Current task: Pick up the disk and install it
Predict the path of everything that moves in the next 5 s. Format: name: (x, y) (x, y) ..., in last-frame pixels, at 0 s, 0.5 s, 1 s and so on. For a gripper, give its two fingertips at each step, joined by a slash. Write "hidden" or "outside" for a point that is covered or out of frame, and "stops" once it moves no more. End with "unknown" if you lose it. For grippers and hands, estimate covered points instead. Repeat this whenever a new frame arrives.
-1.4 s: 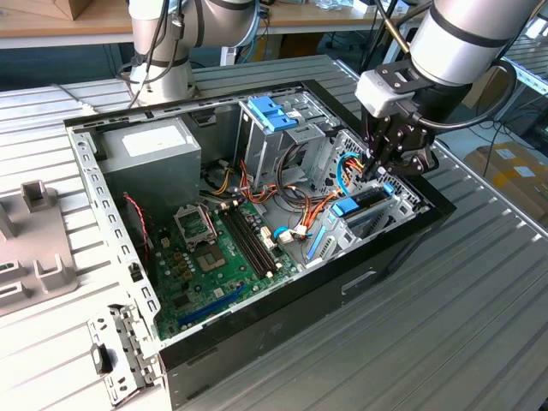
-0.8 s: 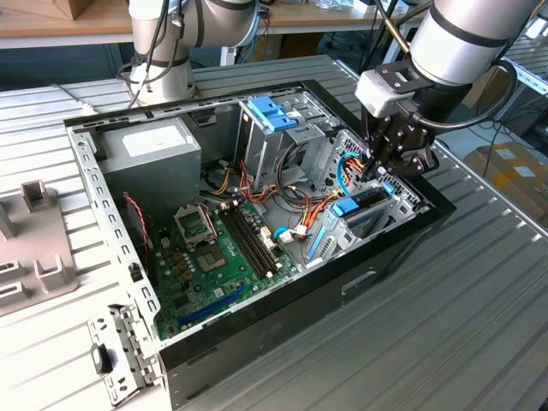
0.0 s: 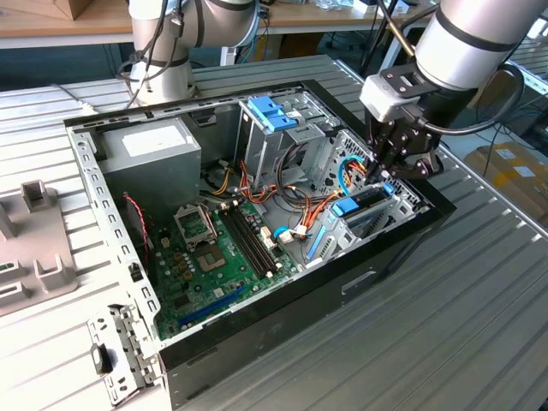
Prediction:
gripper: (375, 173)/(378, 176) (377, 173)/(380, 177) (378, 173)/(380, 177) (378, 174)/(380, 177) (378, 174)/(380, 178) (381, 179)/(384, 182) stops

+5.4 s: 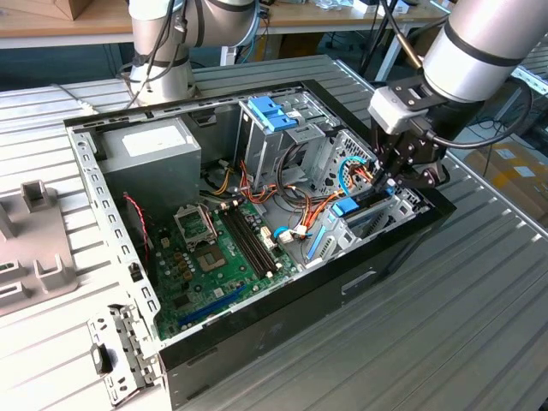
gripper: (382, 181)/(384, 184) (381, 181)/(384, 185) (380, 181)/(382, 185) (379, 182)/(382, 186) (378, 182)/(381, 186) (377, 183)/(380, 186) (377, 184)/(380, 187) (377, 184)/(380, 188) (374, 181)/(383, 191) (377, 174)/(386, 185) (380, 170)/(388, 180)

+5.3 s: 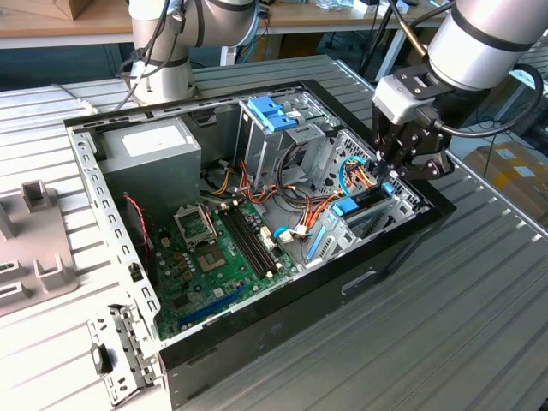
gripper: (380, 170)/(388, 180) (385, 174)/(385, 175) (386, 175)/(386, 175) (386, 177)/(386, 177) (384, 179)/(384, 180) (382, 182)/(383, 182) (382, 183)/(382, 183) (384, 180)/(384, 180) (391, 171)/(391, 172) (396, 166)/(397, 167) (401, 162)/(401, 163)

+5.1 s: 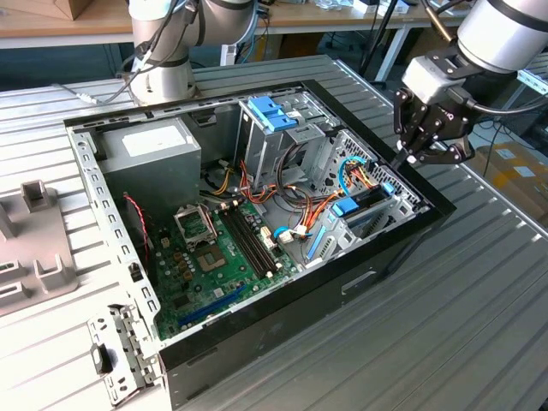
gripper: (401, 162)/(402, 162) (402, 162)/(402, 162) (402, 162)/(402, 162) (401, 162)/(402, 163) (395, 154)/(409, 170) (395, 154)/(409, 170) (395, 153)/(409, 170) (392, 150)/(406, 167) (388, 147)/(402, 164) (384, 149)/(398, 166) (378, 152)/(392, 169)

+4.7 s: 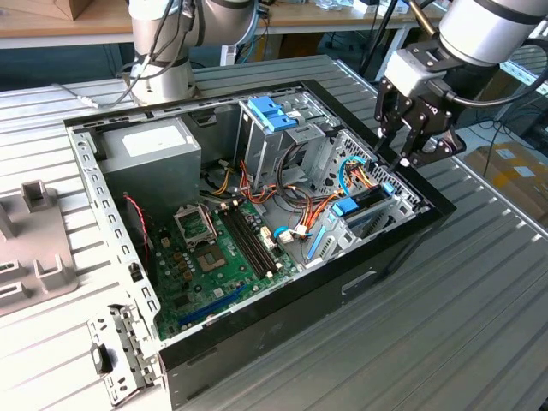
gripper: (382, 150)/(396, 166) (377, 153)/(390, 170) (380, 161)/(395, 177) (379, 165)/(394, 181) (374, 169)/(389, 185) (371, 172)/(386, 188) (371, 172)/(386, 188) (377, 179)/(380, 182) stops

